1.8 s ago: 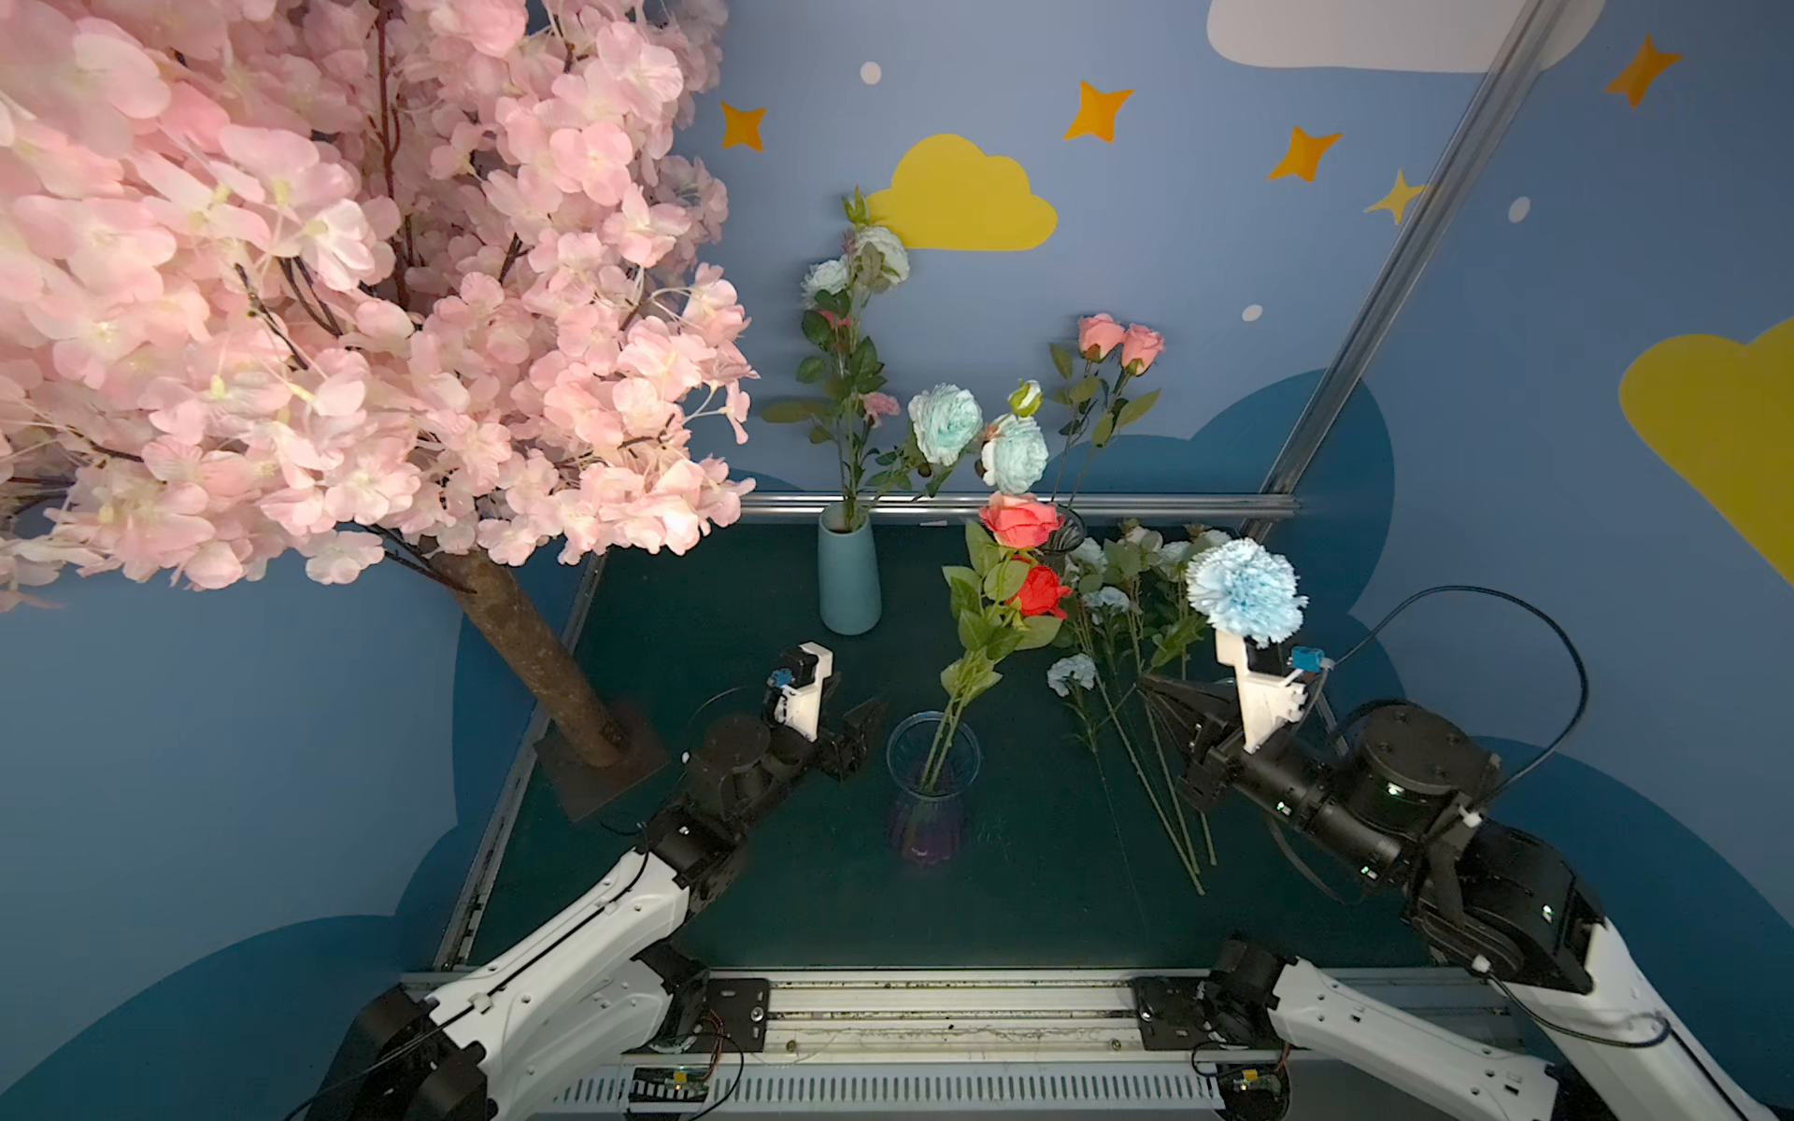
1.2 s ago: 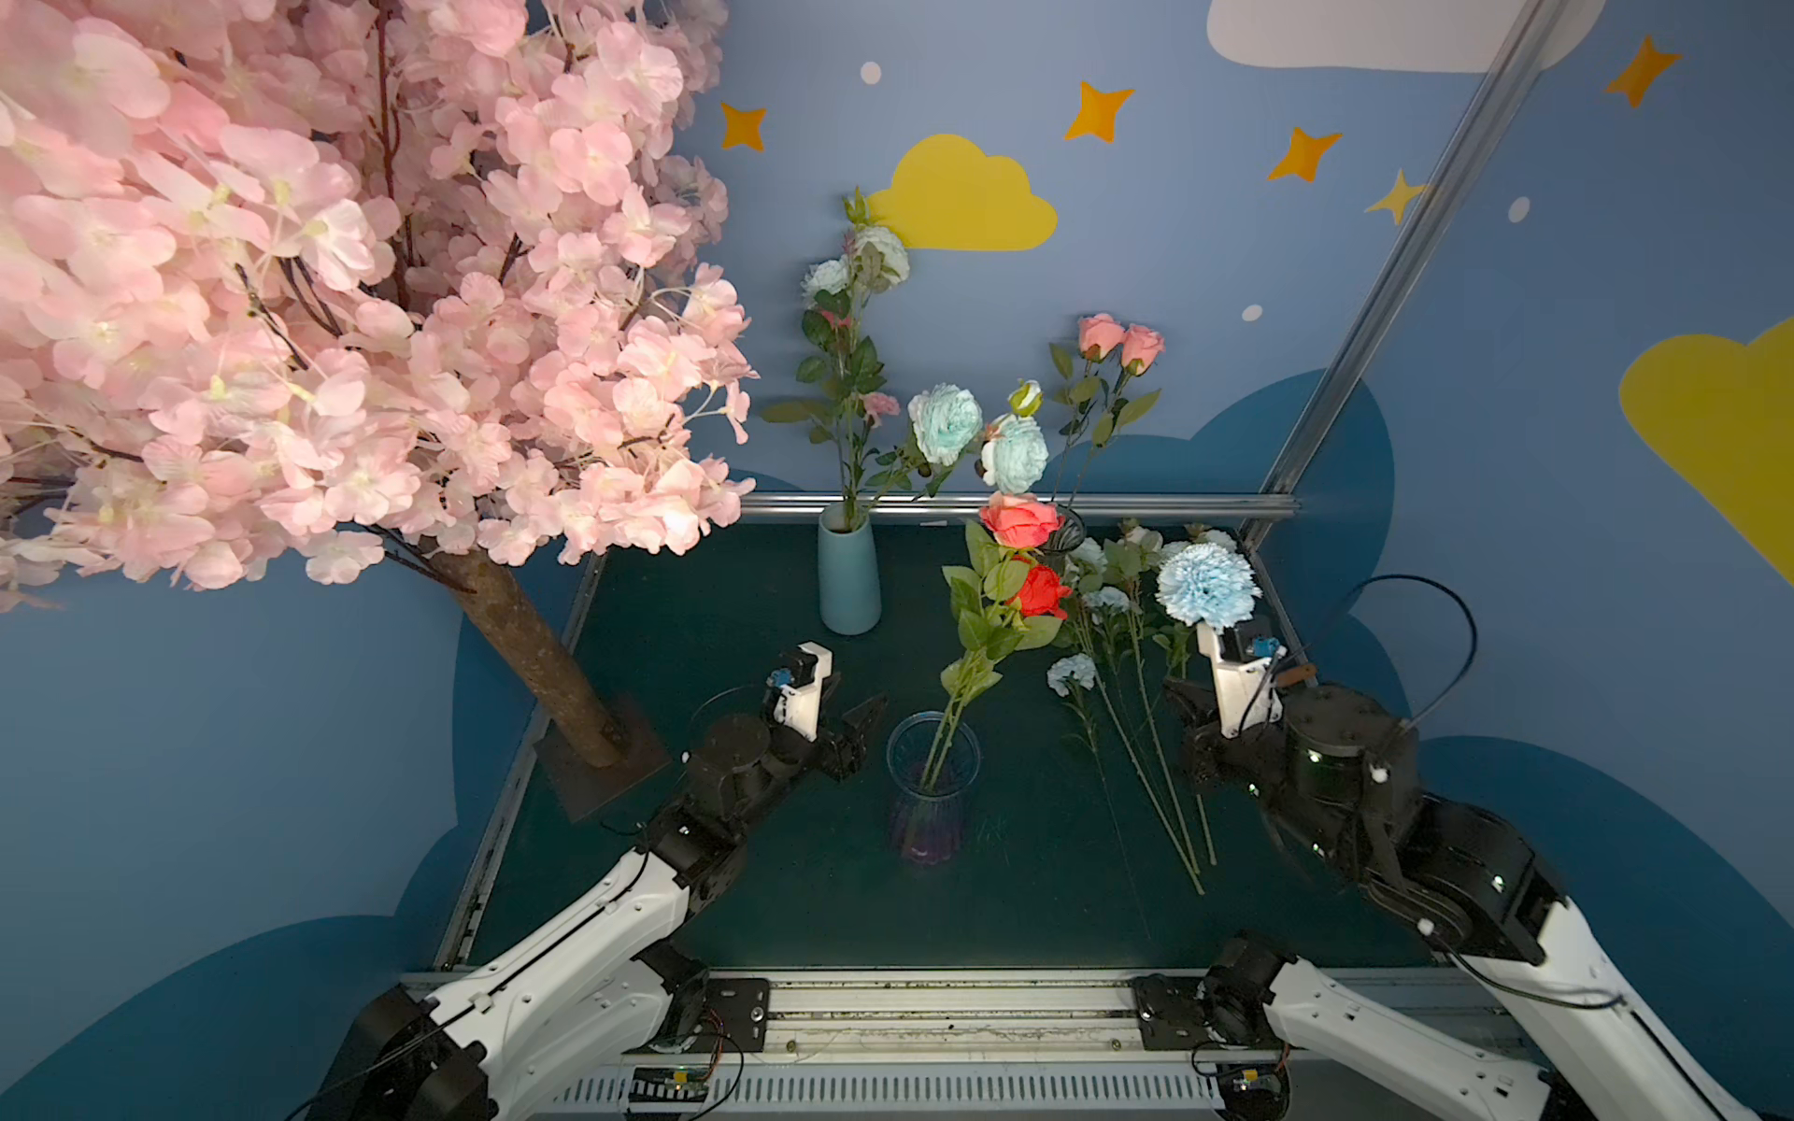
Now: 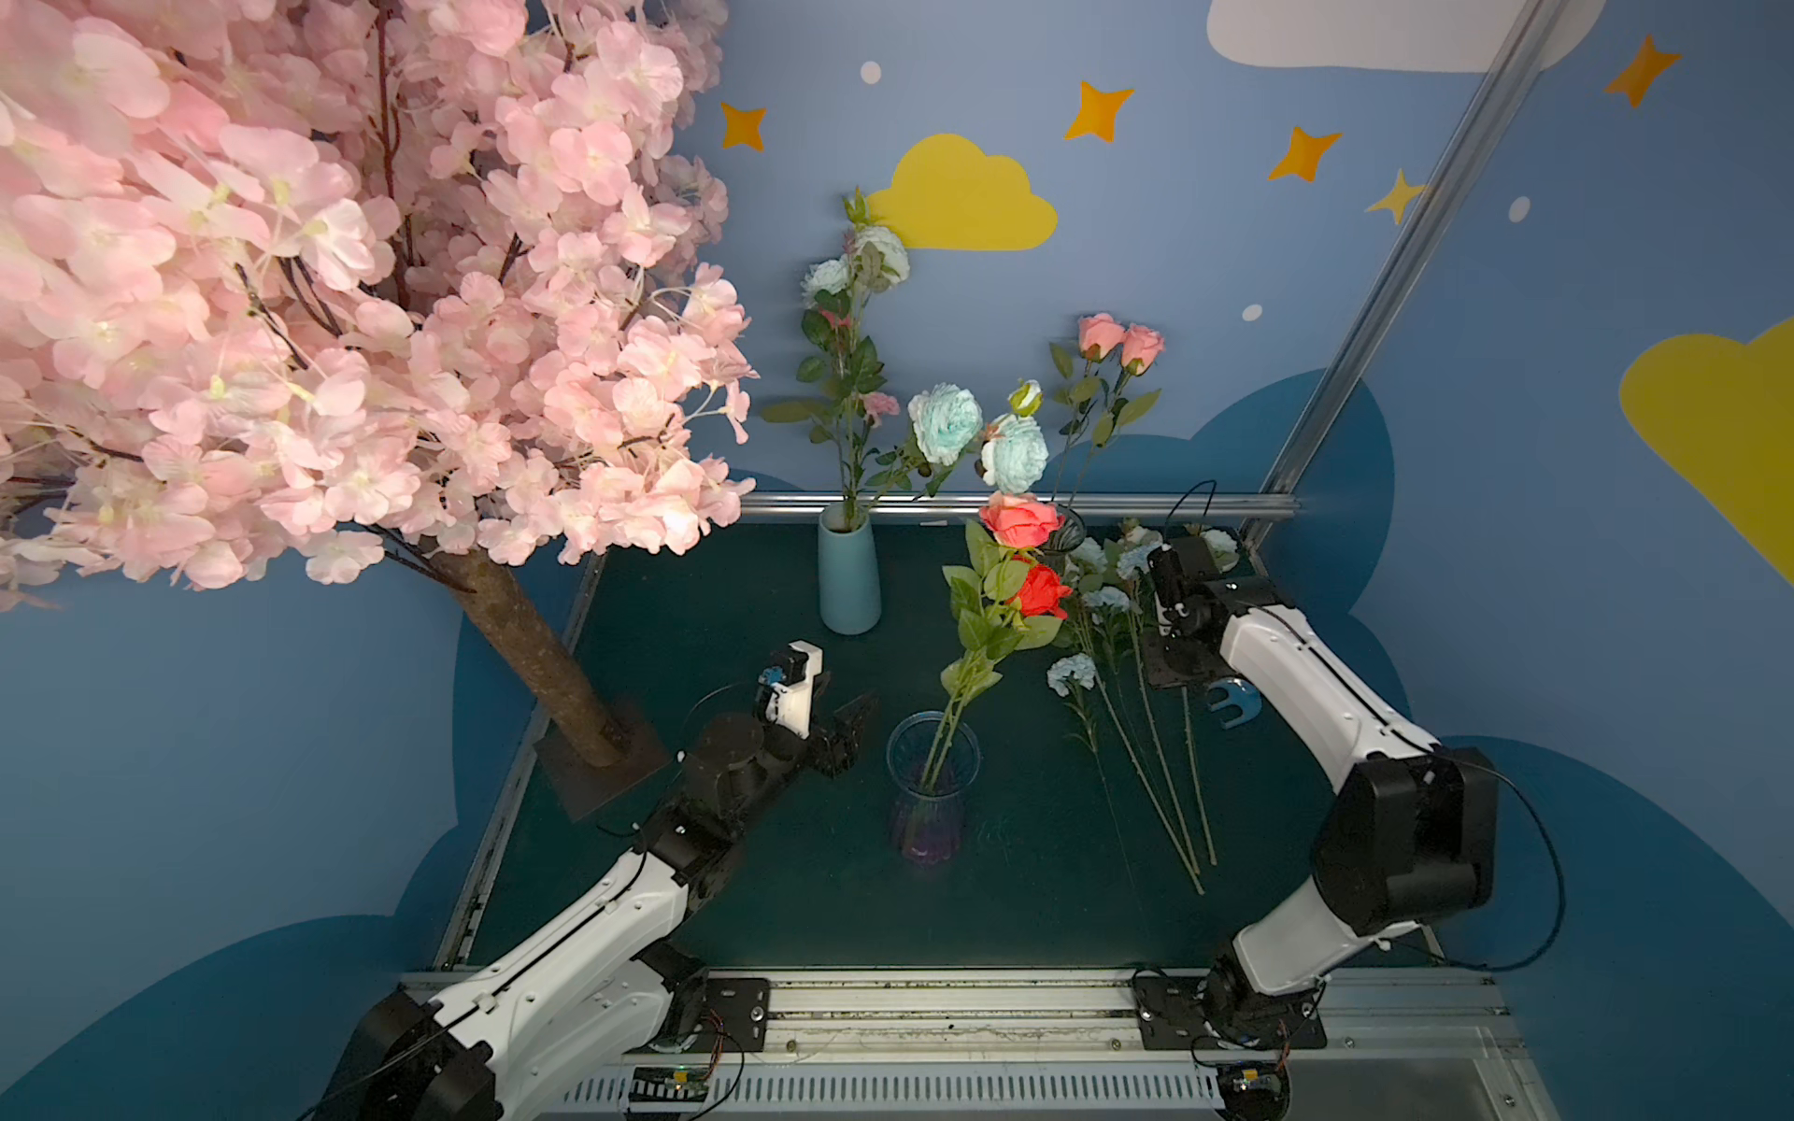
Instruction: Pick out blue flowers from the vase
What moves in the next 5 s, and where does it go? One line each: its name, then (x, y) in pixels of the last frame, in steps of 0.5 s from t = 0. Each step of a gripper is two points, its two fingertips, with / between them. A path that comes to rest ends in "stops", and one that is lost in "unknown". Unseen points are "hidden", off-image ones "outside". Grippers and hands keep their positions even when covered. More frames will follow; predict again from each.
light blue carnation: (1152, 622) (1152, 642) (1160, 653) (1173, 656) stops
purple glass vase: (931, 790) (931, 790) (931, 790) (931, 790) (931, 790) (931, 790) (931, 790) (931, 790) (954, 764) (977, 738) (991, 702)
red rose: (1001, 645) (1001, 645) (1001, 645) (1001, 645) (1001, 645) (1001, 645) (1001, 645) (1001, 645) (1025, 626) (1049, 607) (1066, 583)
coral rose: (990, 594) (990, 594) (990, 594) (990, 594) (990, 594) (990, 594) (990, 594) (990, 594) (1017, 576) (1044, 558) (1065, 535)
left gripper: (861, 695)/(872, 706) (857, 691)/(868, 702) (854, 693)/(866, 705) (854, 693)/(866, 708) (871, 681)/(872, 706) (925, 726)/(914, 762) (928, 729)/(905, 762) (922, 729)/(905, 754) (946, 702)/(930, 724) (970, 675)/(955, 694) (987, 640)/(973, 657)
right gripper: (1152, 667)/(1166, 673) (1150, 673)/(1172, 681) (1153, 673)/(1179, 681) (1141, 673)/(1165, 685) (1075, 681)/(1080, 710) (1068, 670)/(1071, 698) (1065, 670)/(1068, 698) (1065, 670)/(1068, 698) (1071, 674)/(1074, 701) stops

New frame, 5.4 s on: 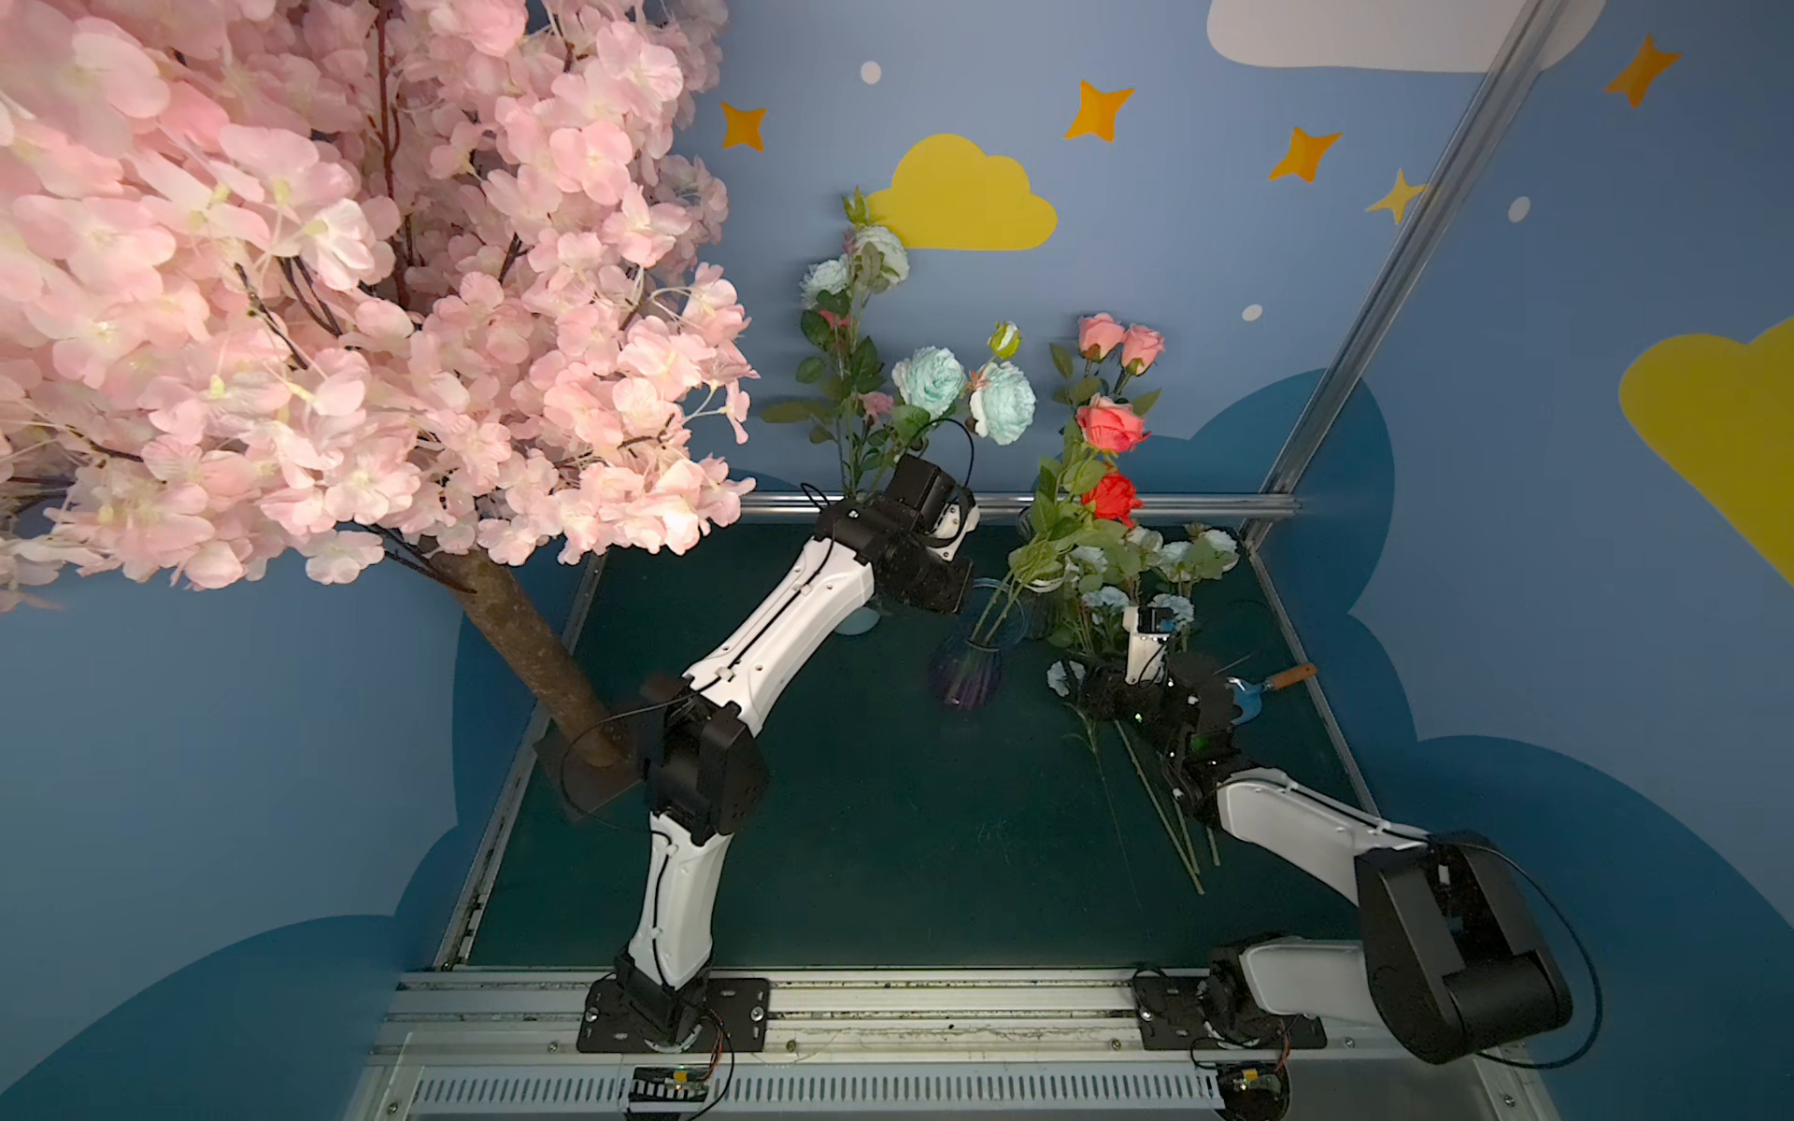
purple glass vase: (973, 642) (967, 605) (965, 595) stops
red rose: (1057, 549) (1048, 516) (1035, 494) (1029, 475) (1011, 468) (1007, 466) (982, 464) stops
coral rose: (1062, 499) (1043, 462) (1022, 442) (1009, 427) (991, 420) (985, 420) (956, 422) stops
blue peony stem with pale bud: (945, 415) (928, 376) (921, 360) (920, 347) stops
left gripper: (975, 586)/(964, 605) (959, 544)/(950, 563) (956, 529)/(947, 548) (956, 518)/(947, 535) (958, 513)/(950, 530) (966, 520)/(957, 539) (971, 538)/(961, 569) (904, 512)/(898, 543) (849, 479)/(847, 507) (853, 496)/(845, 521) (855, 504)/(841, 530)

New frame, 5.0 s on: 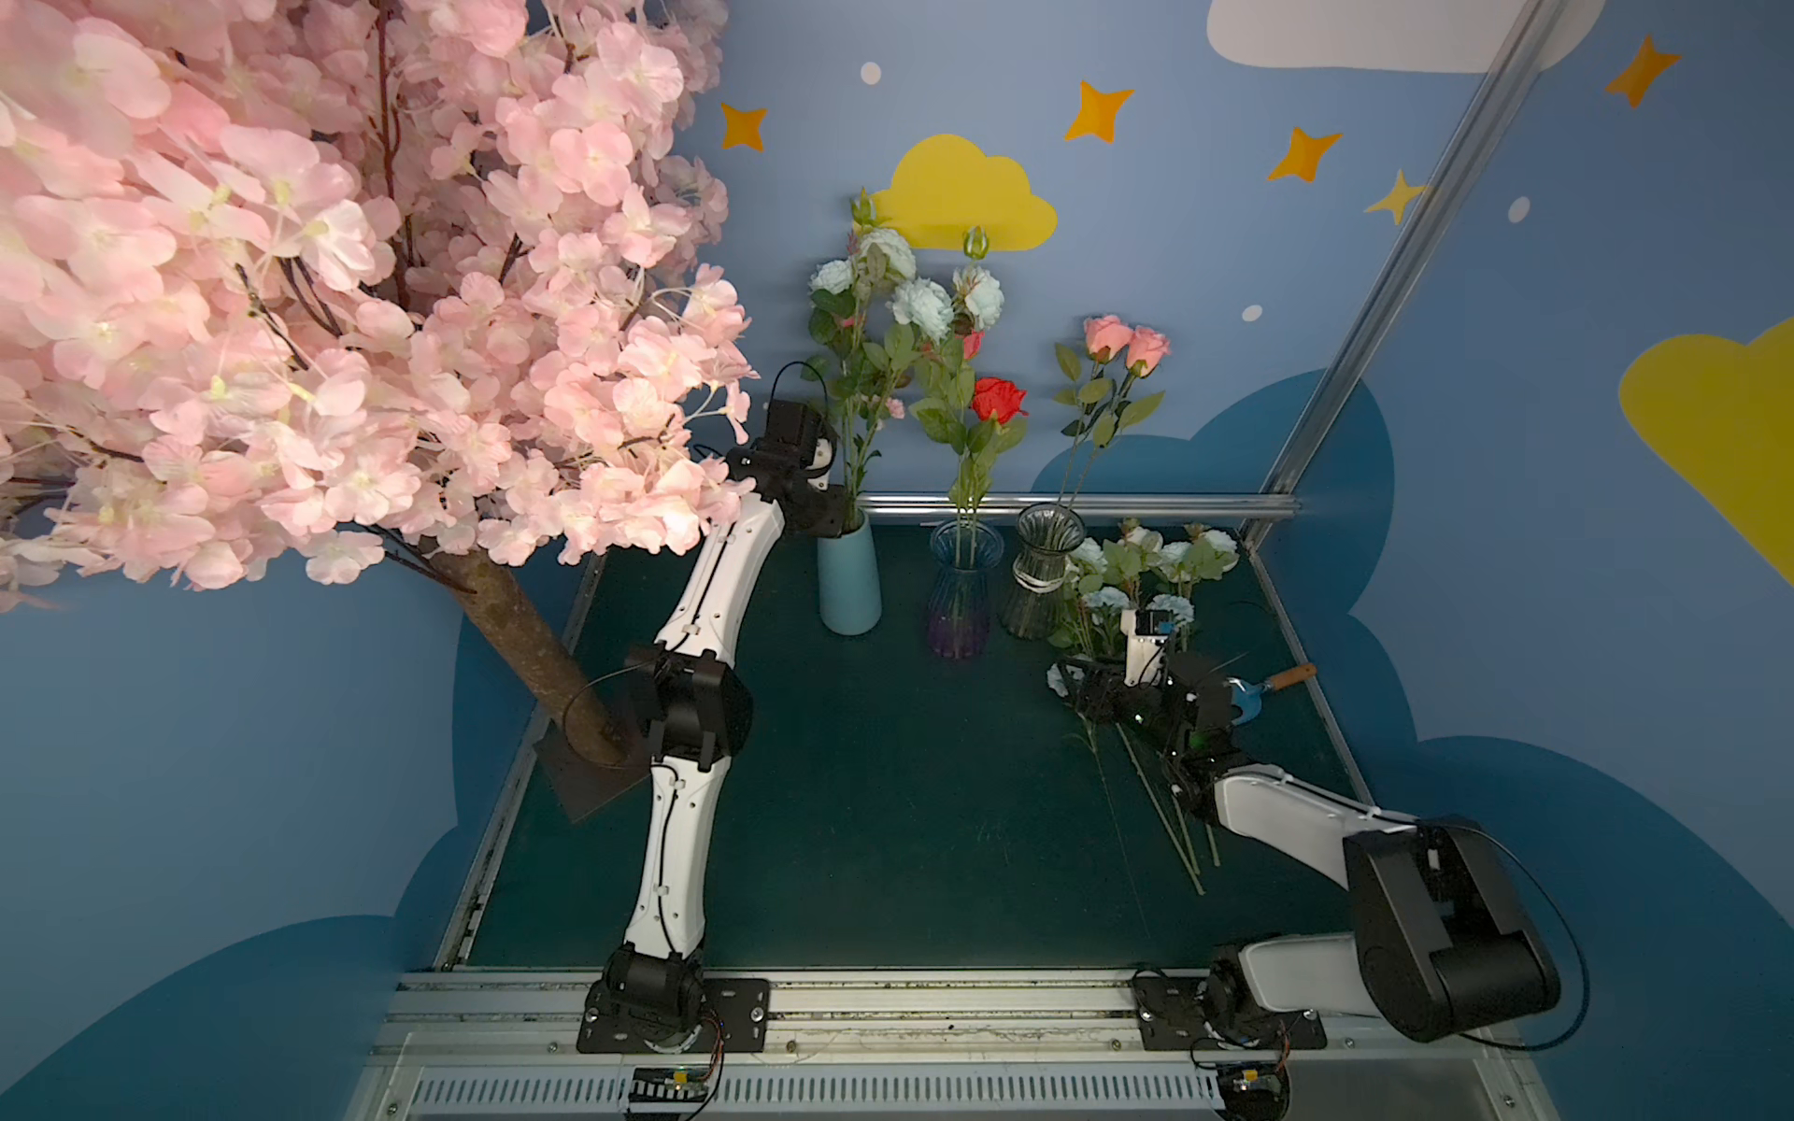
teal ceramic vase: (849, 572) (851, 573) (849, 580) (851, 600) (867, 657) (900, 719) (924, 720) (927, 720) (925, 720) (925, 718) (908, 721)
blue peony stem with pale bud: (919, 345) (934, 365) (944, 383) (929, 483) (950, 740) (1006, 983) (1009, 986) (1009, 986) (1009, 987) (1009, 989) (1048, 976)
tall blue peony stem with green bud: (852, 328) (862, 331) (861, 344) (911, 562) (894, 865) (805, 1017) (836, 1037) (838, 1037) (838, 1037) (838, 1037) (906, 1030)
deep pink rose: (841, 392) (858, 392) (861, 401) (883, 460) (957, 669) (1014, 924) (996, 956) (997, 956) (994, 956) (988, 958) (1008, 937)
light pink carnation: (877, 440) (884, 445) (887, 457) hidden hidden (998, 864) (1007, 874) (1009, 874) (1008, 875) (1004, 879) (1006, 861)
left gripper: (855, 504)/(841, 530) (855, 509)/(844, 530) (848, 518)/(837, 540) (846, 551)/(835, 576) (852, 556)/(840, 591) (855, 575)/(846, 614) (861, 665)/(856, 697) (878, 713)/(870, 746) (894, 781)/(882, 815) (906, 850)/(892, 881) (894, 832)/(880, 866)
right gripper: (1065, 667)/(1068, 698) (1062, 667)/(1065, 698) (1062, 667)/(1065, 698) (1062, 667)/(1065, 698) (1062, 667)/(1065, 698) (1058, 664)/(1061, 694) (1037, 704)/(1043, 736) (1001, 788)/(1014, 822) (963, 808)/(977, 840) (929, 798)/(943, 820) (920, 780)/(934, 800)

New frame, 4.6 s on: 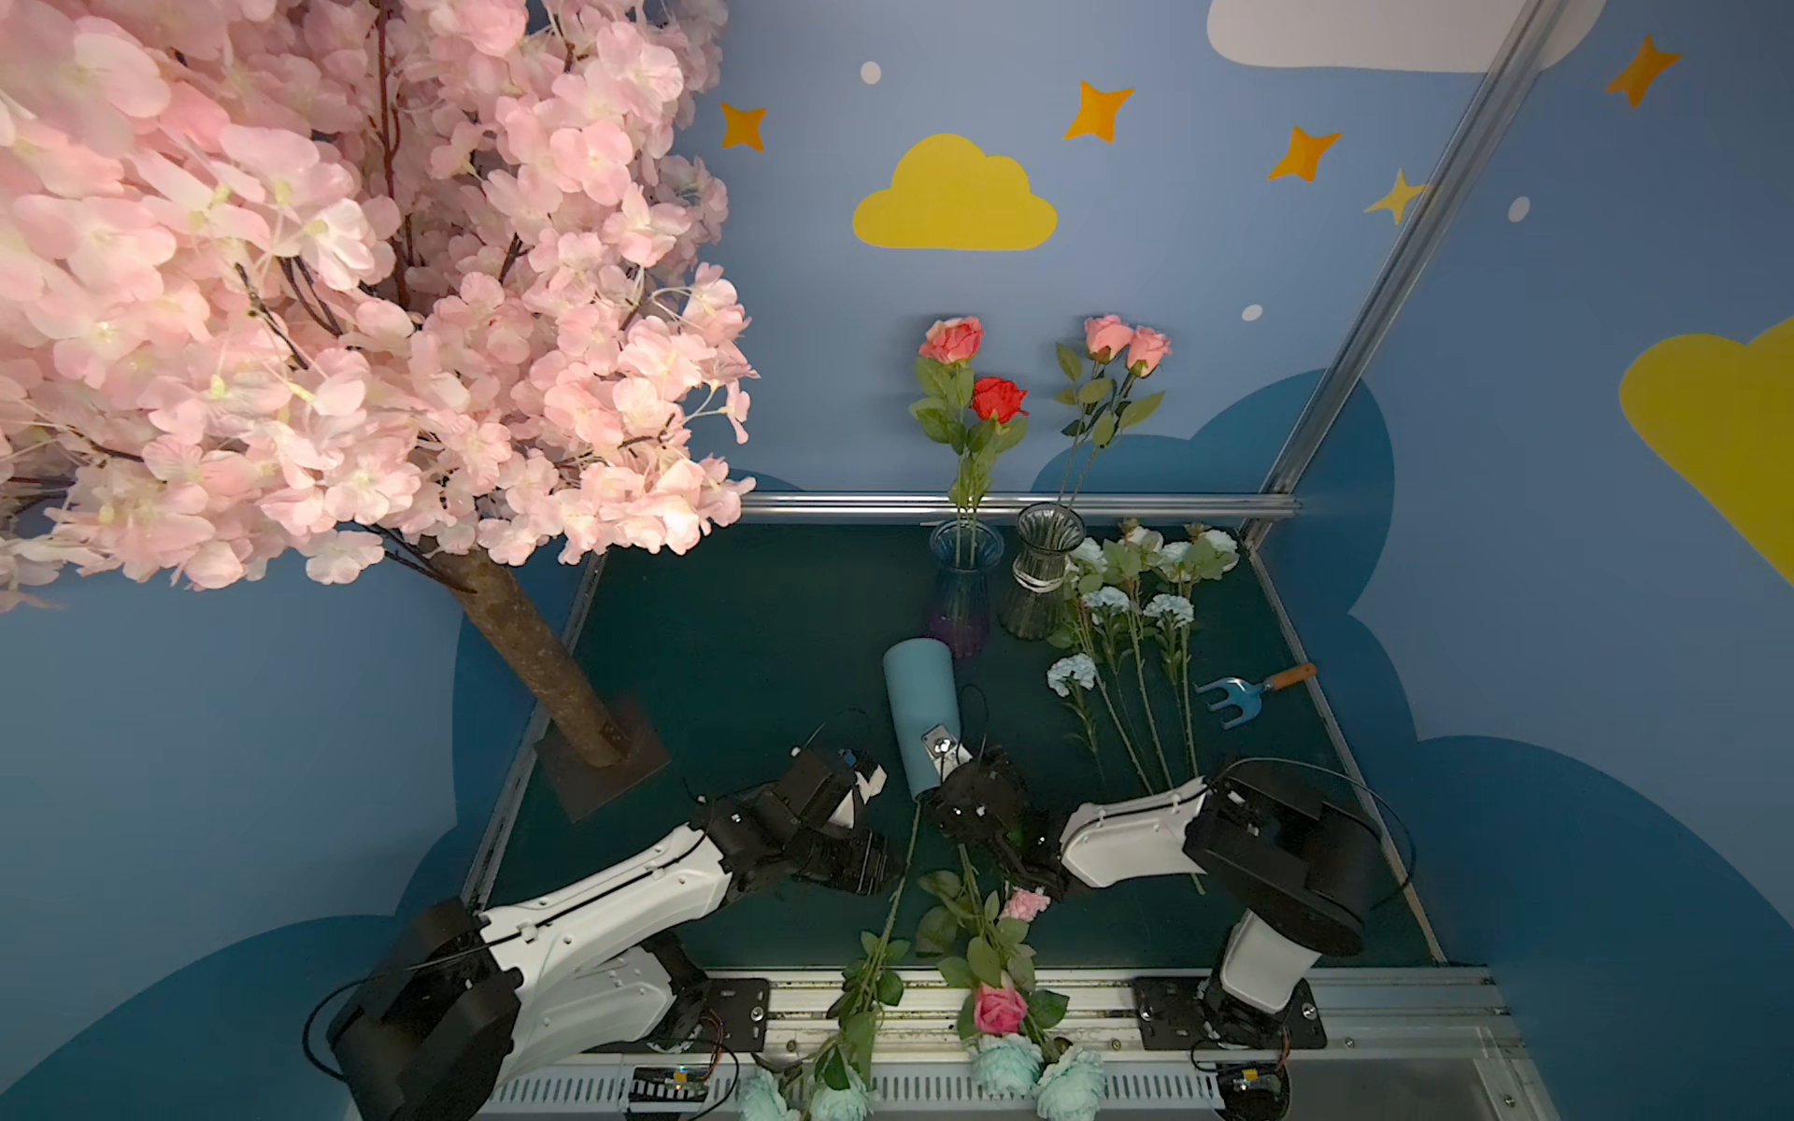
teal ceramic vase: (925, 717) (903, 722) (882, 726) (876, 729) (889, 730) (892, 738) (906, 745) (930, 751) stops
blue peony stem with pale bud: (1009, 989) (1058, 973) (1106, 957) (1149, 922) (1178, 873) (1181, 877) (1195, 864) (1204, 827) (1163, 797) (1087, 767) (1011, 738)
tall blue peony stem with green bud: (838, 1037) (923, 1028) (1008, 1020) (1099, 989) (1179, 940) (1188, 946) (1218, 949) (1246, 941) (1202, 929) (1108, 924) (1013, 918)
deep pink rose: (987, 958) (1014, 932) (1041, 905) (1065, 864) (1082, 812) (1082, 797) (1088, 782) (1089, 767) (1058, 752) (994, 739) (931, 726)
light pink carnation: (1004, 880) (1007, 856) (1010, 833) (1017, 795) (1026, 746) (1026, 735) (1030, 724) (1034, 713) (1038, 708) (1064, 714) (1091, 721)
left gripper: (908, 863)/(894, 894) (890, 824)/(877, 858) (872, 786)/(860, 823) (866, 759)/(854, 796) (884, 743)/(871, 776) (915, 701)/(906, 732) (938, 681)/(931, 708) (947, 695)/(937, 717) (947, 700)/(935, 723) (935, 691)/(924, 715) (924, 682)/(913, 707)
right gripper: (922, 796)/(936, 816) (919, 777)/(933, 796) (916, 757)/(930, 777) (919, 732)/(933, 751) (928, 706)/(942, 722) (928, 702)/(944, 717) (935, 700)/(951, 714) (947, 698)/(964, 712) (957, 693)/(973, 709) (979, 677)/(992, 700) (1001, 662)/(1010, 690)

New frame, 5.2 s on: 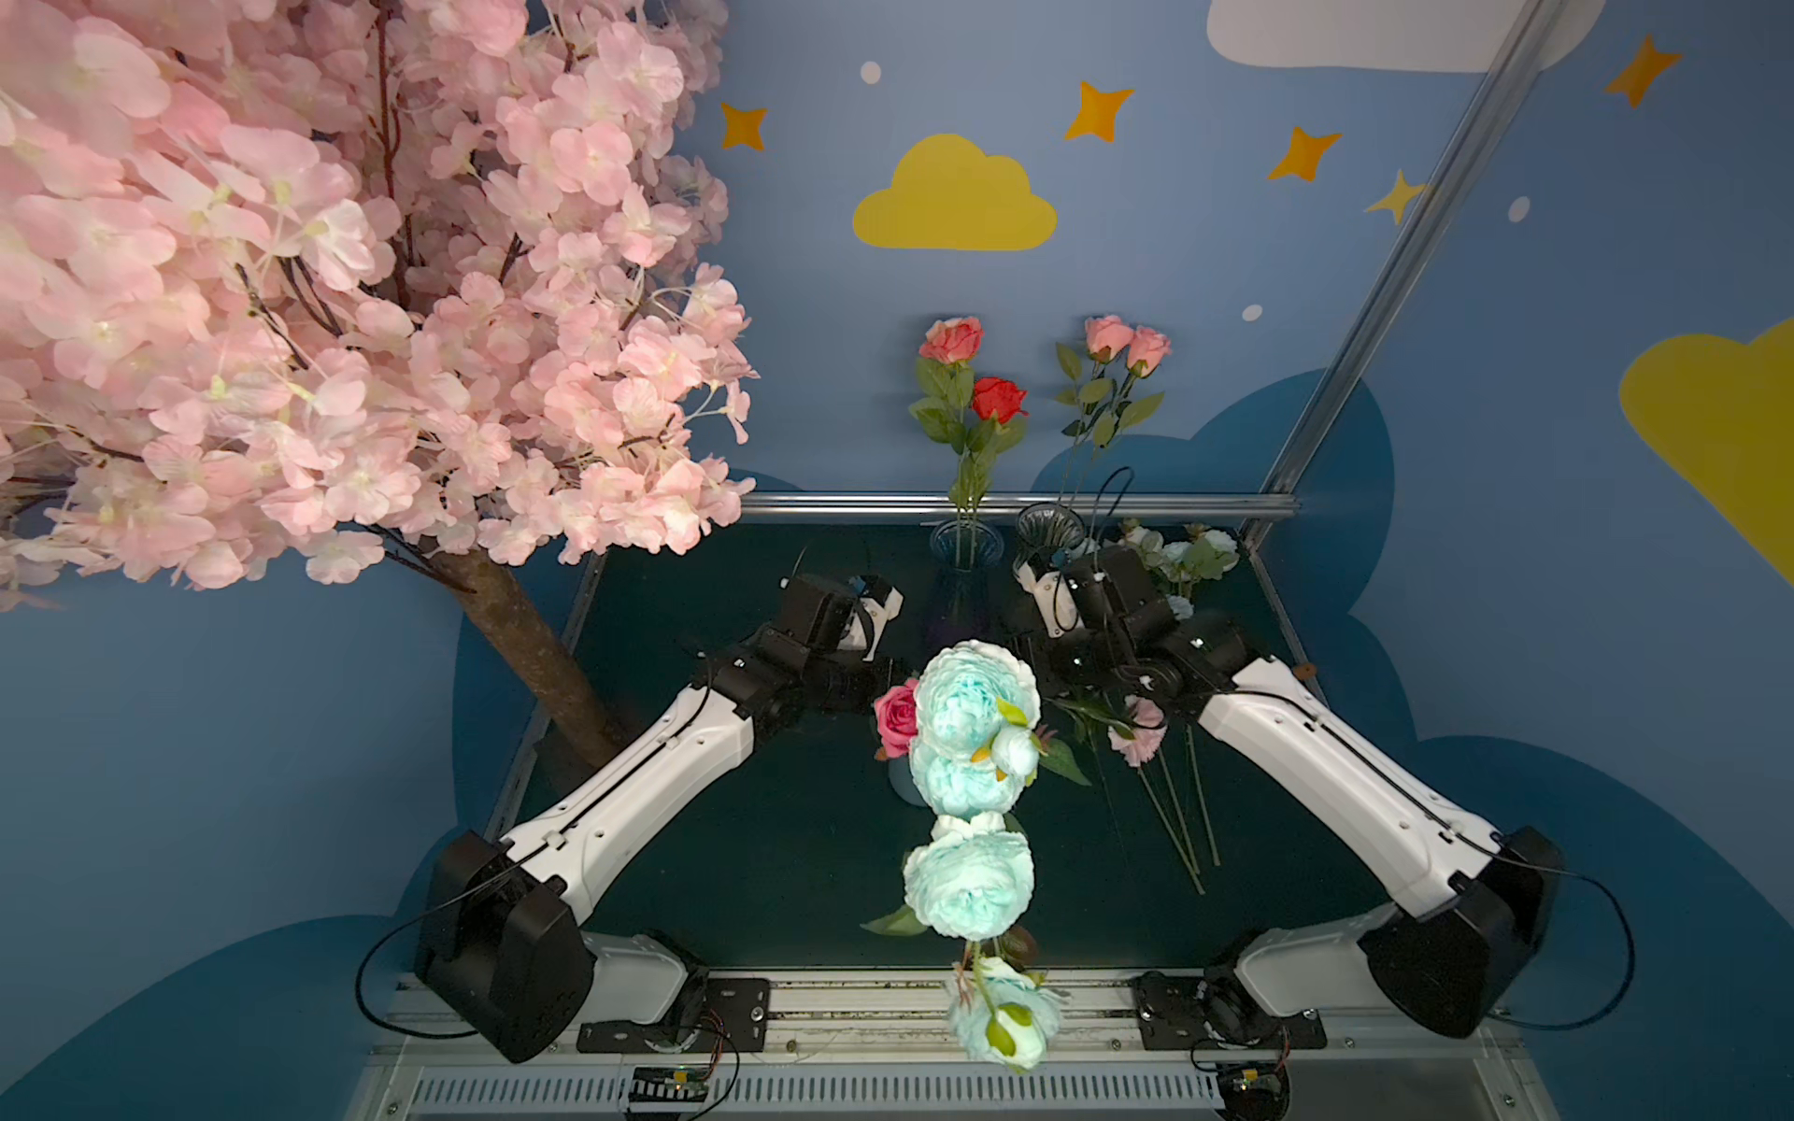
blue peony stem with pale bud: (981, 726) (964, 702) (964, 694) (962, 694) (956, 729) (973, 669) (992, 647) (998, 678) stops
tall blue peony stem with green bud: (975, 916) (971, 885) (951, 872) (947, 873) (949, 913) (986, 848) (1011, 821) (1023, 849) stops
deep pink rose: (905, 720) (895, 701) (892, 696) (890, 701) (885, 725) (898, 691) (912, 679) stops
light pink carnation: (1102, 723) (1103, 773) (1120, 777) (1120, 778) (1103, 799) (1102, 793) (1102, 779) (1071, 743) (1052, 624) (868, 559) (892, 539)
right gripper: (1009, 656)/(1018, 687) (1033, 677)/(1038, 713) (1032, 625)/(1036, 666) (1071, 635)/(1075, 662) (1111, 705)/(1116, 736) (1107, 773)/(1115, 807) (1069, 796)/(1077, 827) (1040, 751)/(1046, 773) (1021, 662)/(1027, 681) (955, 624)/(966, 644) (1021, 675)/(1030, 702)

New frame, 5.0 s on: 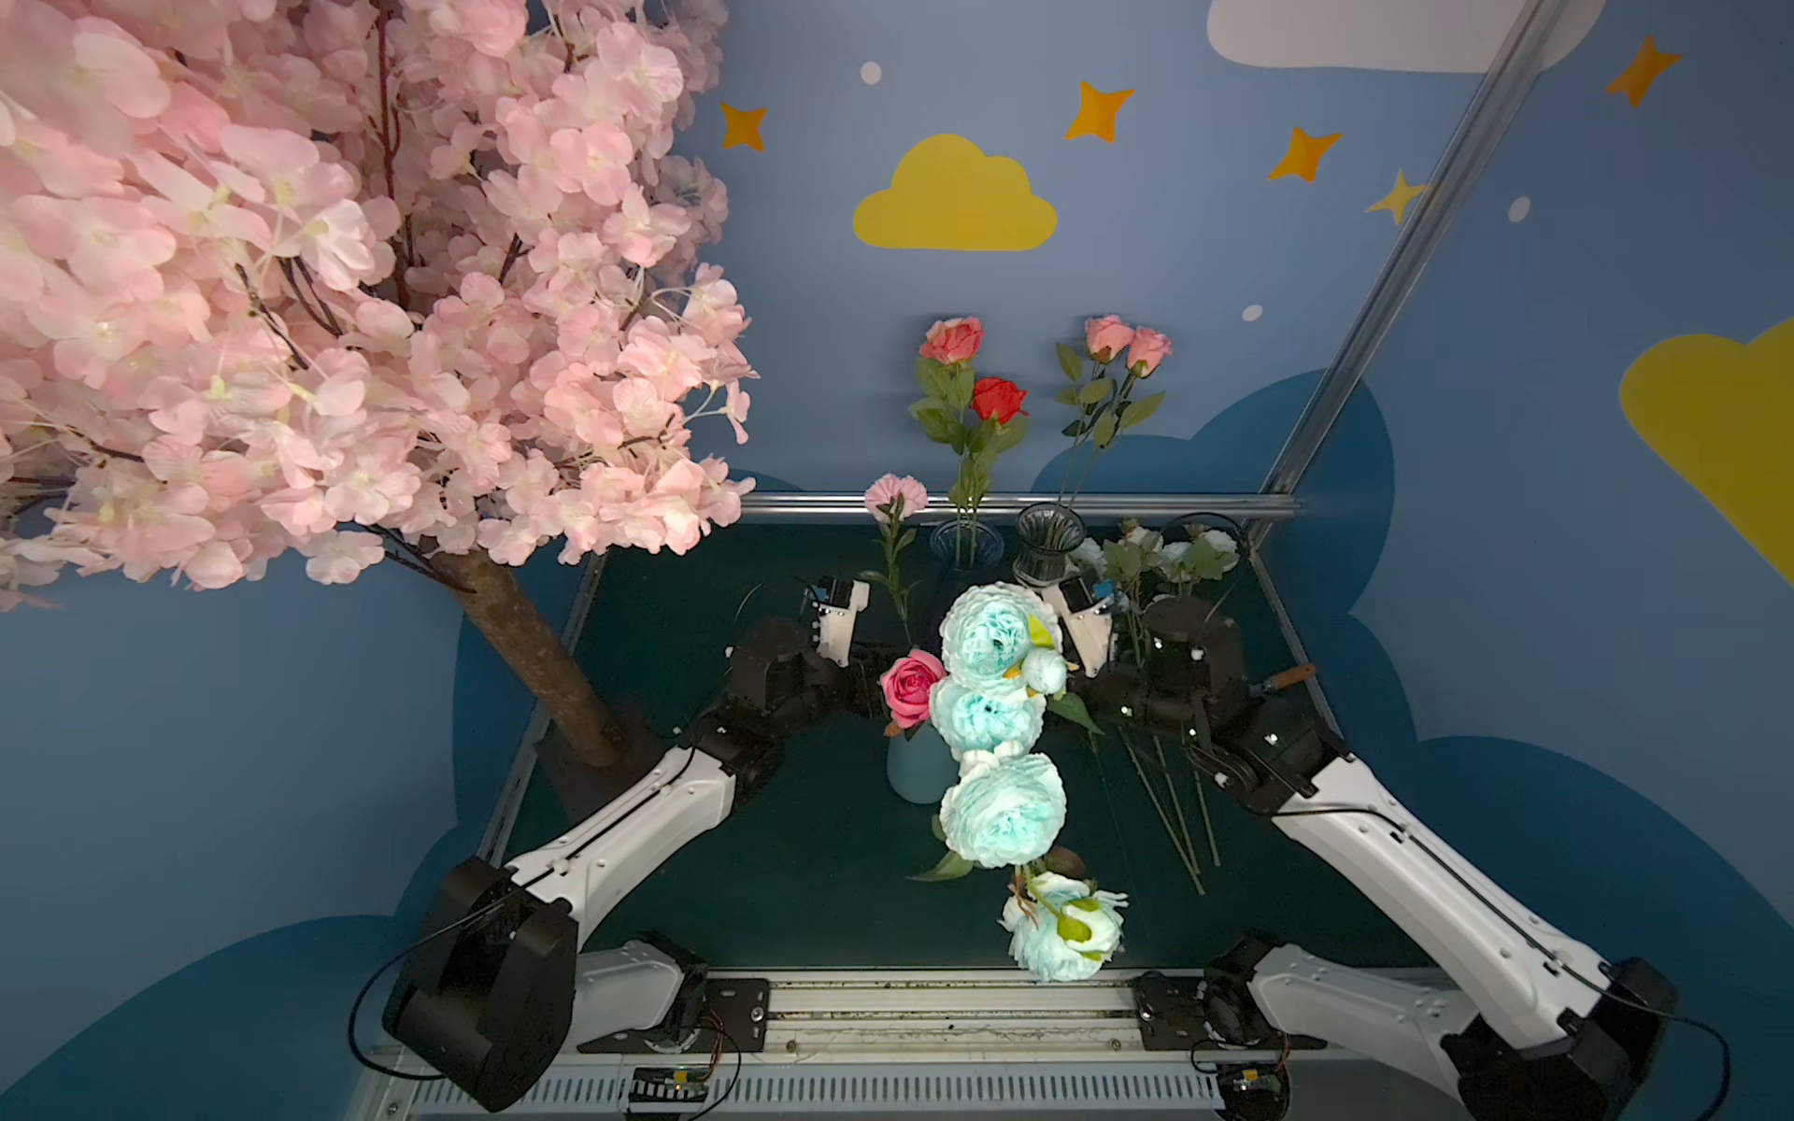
blue peony stem with pale bud: (995, 673) (995, 673) (989, 666) (969, 647) (995, 672) (1013, 681) (1017, 679) (1013, 650) (1000, 582) (1006, 485) (1008, 415)
tall blue peony stem with green bud: (1018, 844) (1018, 844) (1018, 839) (1024, 821) (1046, 833) (1030, 830) (1031, 830) (1041, 818) (1099, 718) (1135, 751) (1130, 740)
deep pink rose: (914, 692) (914, 692) (913, 692) (910, 694) (921, 705) (922, 693) (920, 690) (915, 681) (937, 668) (956, 675) (979, 660)
light pink carnation: (894, 538) (884, 542) (885, 543) (881, 541) (873, 543) (882, 541) (883, 541) (881, 543) (880, 544) (875, 553) (874, 576)
right gripper: (1026, 678)/(1034, 706) (1018, 708)/(1020, 734) (998, 717)/(998, 741) (991, 699)/(991, 718) (1000, 676)/(1000, 695) (1016, 717)/(1016, 742) (1019, 729)/(1019, 754) (1014, 729)/(1015, 751) (1018, 718)/(1023, 736) (969, 612)/(975, 627) (960, 549)/(964, 565)

